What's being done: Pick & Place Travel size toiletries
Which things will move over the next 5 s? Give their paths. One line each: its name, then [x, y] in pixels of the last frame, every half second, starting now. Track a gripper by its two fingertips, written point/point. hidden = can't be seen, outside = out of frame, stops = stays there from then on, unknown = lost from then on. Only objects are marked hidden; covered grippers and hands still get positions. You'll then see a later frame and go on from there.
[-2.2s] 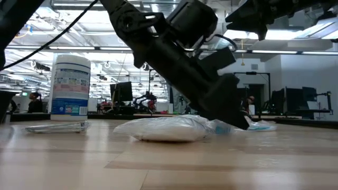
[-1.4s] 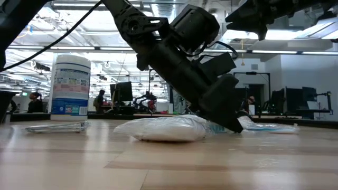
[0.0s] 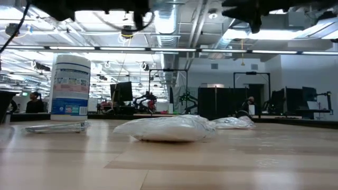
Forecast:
robot's right gripper: [221, 5]/[221, 13] outside outside outside outside [284, 3]/[284, 5] outside outside outside outside outside

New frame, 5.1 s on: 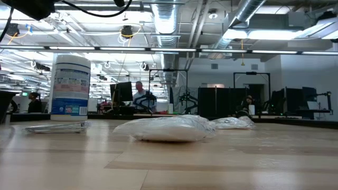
robot's left gripper: outside outside outside outside outside outside outside outside outside outside [146, 15]/outside
robot's right gripper: outside outside outside [329, 43]/[321, 42] [266, 41]/[262, 38] [186, 7]/[184, 10] outside outside [114, 16]/[116, 25] outside outside

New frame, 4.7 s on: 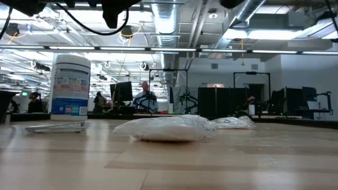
robot's left gripper: outside [146, 18]/[146, 4] [146, 26]/[147, 14] [147, 28]/[148, 17] [149, 31]/[150, 21] [150, 32]/[151, 23] [152, 32]/[151, 22] [150, 29]/[145, 17] [149, 30]/[143, 18] [144, 50]/[139, 40] [139, 77]/[133, 69]
robot's right gripper: outside outside outside [187, 38]/[187, 44] [213, 57]/[214, 62] [217, 41]/[218, 44] [203, 57]/[204, 58] [202, 70]/[203, 70] [199, 69]/[200, 70] [194, 67]/[193, 69] [197, 59]/[196, 63]

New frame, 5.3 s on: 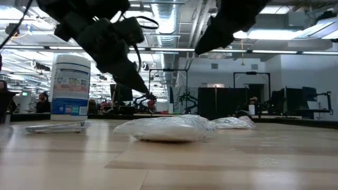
robot's left gripper: [148, 91]/[143, 85] [154, 100]/[149, 96] [144, 114]/[138, 114] [147, 111]/[141, 112] [153, 125]/[146, 130] [162, 124]/[156, 130] [162, 124]/[157, 129] [162, 124]/[160, 128] [161, 126]/[158, 128] [161, 123]/[159, 125] [161, 123]/[160, 124]
robot's right gripper: [199, 49]/[196, 54] [195, 68]/[194, 73] [192, 92]/[192, 94] [187, 105]/[186, 105] [188, 109]/[189, 108] [197, 131]/[198, 129] [200, 143]/[201, 140] [199, 141]/[199, 138] [199, 135]/[198, 131] [196, 118]/[196, 116] [194, 117]/[194, 117]

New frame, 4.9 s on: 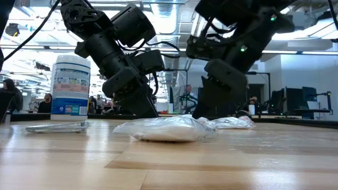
robot's left gripper: [161, 123]/[160, 124] [162, 122]/[160, 124] [162, 122]/[161, 123] [162, 122]/[161, 123] [162, 122]/[161, 123] [162, 122]/[161, 123] [163, 89]/[160, 89] [160, 117]/[153, 125] [166, 118]/[158, 129] [164, 118]/[159, 127] [167, 118]/[163, 124]
robot's right gripper: [195, 118]/[195, 118] [194, 120]/[194, 120] [197, 133]/[197, 133] [195, 124]/[195, 124] [191, 123]/[191, 123] [195, 128]/[195, 128] [194, 140]/[194, 140] [194, 142]/[194, 142] stops

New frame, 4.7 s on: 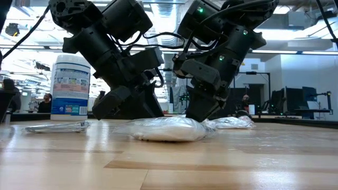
black comb in clear wrapper: hidden hidden hidden hidden [118, 79] [37, 51] hidden hidden hidden hidden hidden
robot's left gripper: [164, 118]/[160, 126] [167, 117]/[164, 123] [171, 125]/[168, 130] [165, 121]/[165, 122] [132, 69]/[131, 69] [8, 36]/[7, 36] outside outside outside outside outside
robot's right gripper: [194, 144]/[194, 144] [193, 144]/[193, 144] [192, 143]/[192, 143] [194, 125]/[194, 125] [192, 119]/[195, 115] [190, 117]/[193, 114] [188, 115]/[191, 112] [186, 114]/[189, 111] [186, 114]/[189, 111] stops

